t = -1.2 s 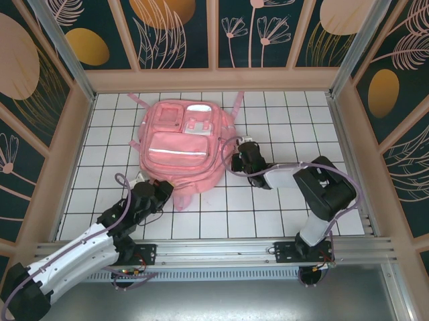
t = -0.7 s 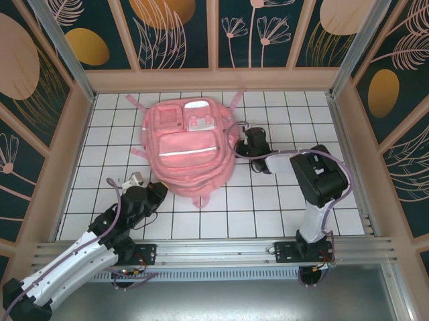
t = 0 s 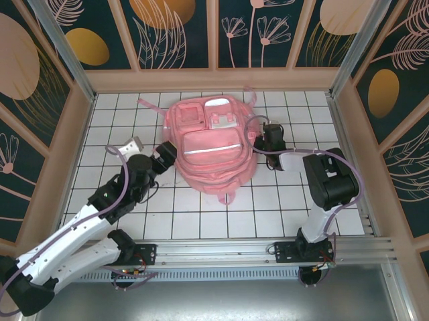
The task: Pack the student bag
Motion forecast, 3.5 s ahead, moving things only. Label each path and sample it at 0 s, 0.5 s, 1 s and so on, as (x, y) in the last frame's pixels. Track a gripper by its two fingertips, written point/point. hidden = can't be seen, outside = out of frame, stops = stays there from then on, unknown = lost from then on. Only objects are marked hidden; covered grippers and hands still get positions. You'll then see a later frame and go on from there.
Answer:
pink backpack: (210, 144) (212, 144) (212, 144) (221, 154) (225, 159) (221, 156) stops
robot's left gripper: (152, 158)/(170, 145) (146, 149)/(169, 138) (154, 155)/(176, 145) (154, 154)/(175, 144) (153, 145)/(174, 135) (139, 143)/(161, 131) (111, 150)/(134, 138) (101, 160)/(122, 148)
robot's right gripper: (262, 140)/(262, 140) (264, 133)/(276, 137) (245, 151)/(253, 153) (260, 169)/(260, 169) (261, 176)/(261, 176) (253, 168)/(265, 171) (280, 139)/(302, 148) (303, 139)/(325, 150)

